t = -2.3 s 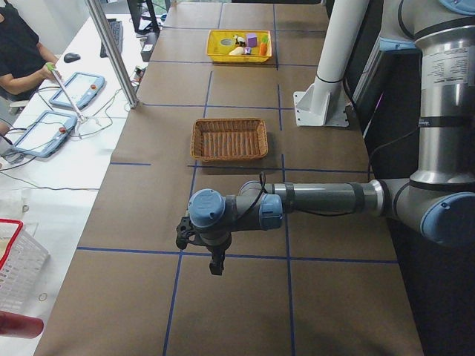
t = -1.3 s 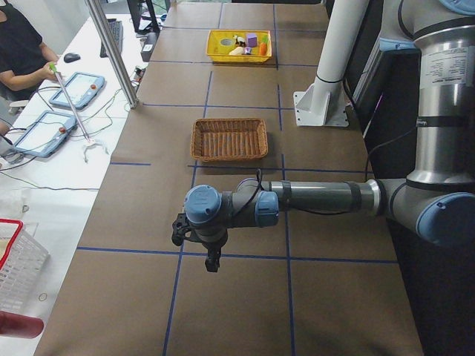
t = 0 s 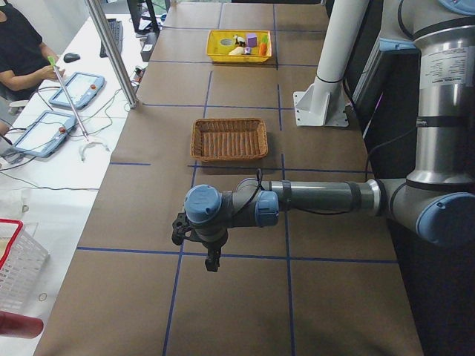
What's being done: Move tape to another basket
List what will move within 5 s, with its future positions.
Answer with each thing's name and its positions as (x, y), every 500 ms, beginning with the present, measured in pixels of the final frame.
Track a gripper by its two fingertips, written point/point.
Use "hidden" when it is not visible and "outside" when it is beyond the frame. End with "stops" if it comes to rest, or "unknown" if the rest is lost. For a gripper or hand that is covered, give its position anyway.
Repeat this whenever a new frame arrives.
yellow tape roll: (226, 44) (226, 44) (226, 44) (226, 44) (226, 44) (226, 44) (226, 45) (226, 45) (225, 45) (221, 38) (217, 29)
robot's left gripper: (217, 265)/(222, 237) (217, 265)/(222, 237) (217, 264)/(222, 237) (217, 264)/(222, 237) (216, 264)/(222, 236) (216, 264)/(222, 236) (216, 262)/(221, 235) (215, 261)/(220, 234) (215, 261)/(220, 234) (211, 258)/(216, 230) (203, 250)/(208, 223)
robot's right gripper: (232, 1)/outside (225, 2)/outside (224, 16)/(224, 11) (223, 27)/(223, 22) (226, 36)/(225, 30) (226, 43)/(226, 36) (227, 45)/(227, 39) (228, 46)/(227, 40) (227, 45)/(227, 44) (223, 40)/(222, 39) (219, 29)/(219, 28)

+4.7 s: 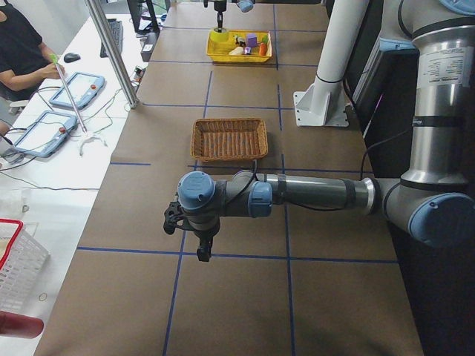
yellow tape roll: (219, 35) (216, 25) (218, 28) (221, 33) (227, 38) (239, 40) (250, 42) (255, 43) (256, 44) (257, 48) (260, 49)
robot's left gripper: (208, 255)/(213, 228) (199, 242)/(205, 215) (198, 199)/(201, 175) (210, 165)/(208, 143) (223, 135)/(216, 113) (233, 98)/(223, 78) (242, 68)/(230, 50) (253, 59)/(241, 43) (263, 55)/(251, 39) stops
robot's right gripper: (221, 36)/(221, 35) (218, 27)/(218, 26) (218, 30)/(219, 30) (221, 40)/(222, 41) (229, 45)/(230, 47) (242, 48)/(243, 51) (254, 52)/(255, 55) (257, 52)/(257, 55) (259, 54)/(260, 57) (258, 57)/(260, 61) (262, 58)/(263, 61)

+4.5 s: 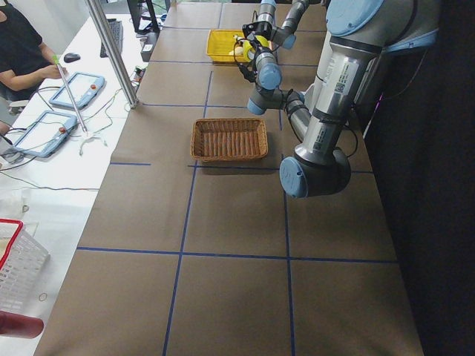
yellow tape roll: (257, 48) (260, 49) (264, 50) (266, 51) (265, 52) (262, 52) (259, 50) hidden hidden hidden hidden
robot's left gripper: (265, 53)/(253, 37) (265, 53)/(253, 37) (265, 53)/(253, 37) (265, 52)/(253, 37) (264, 50)/(255, 38) (260, 45)/(257, 41) (251, 46)/(249, 42) (236, 67)/(233, 63) (228, 90)/(226, 86) (227, 108)/(225, 104) (230, 127)/(229, 123)
robot's right gripper: (258, 58)/(259, 61) (262, 58)/(263, 61) (267, 58)/(268, 61) (269, 61)/(270, 64) (269, 59)/(270, 63) (266, 50)/(270, 64) (259, 47)/(263, 61) (239, 40)/(244, 51) (220, 31)/(225, 35) (210, 31)/(214, 30) (211, 26)/(210, 19)

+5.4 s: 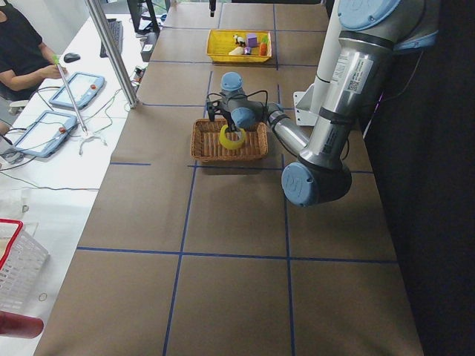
robot's left gripper: (232, 132)/(231, 128) (229, 134)/(227, 120) (217, 139)/(217, 122) (208, 167)/(210, 147) (204, 219)/(208, 195) (208, 258)/(213, 231) (224, 257)/(227, 229) (220, 263)/(223, 235) (216, 268)/(220, 240) stops
robot's right gripper: (213, 19)/(212, 12) (217, 14)/(215, 7) (232, 7)/(229, 1) (241, 1)/outside stops

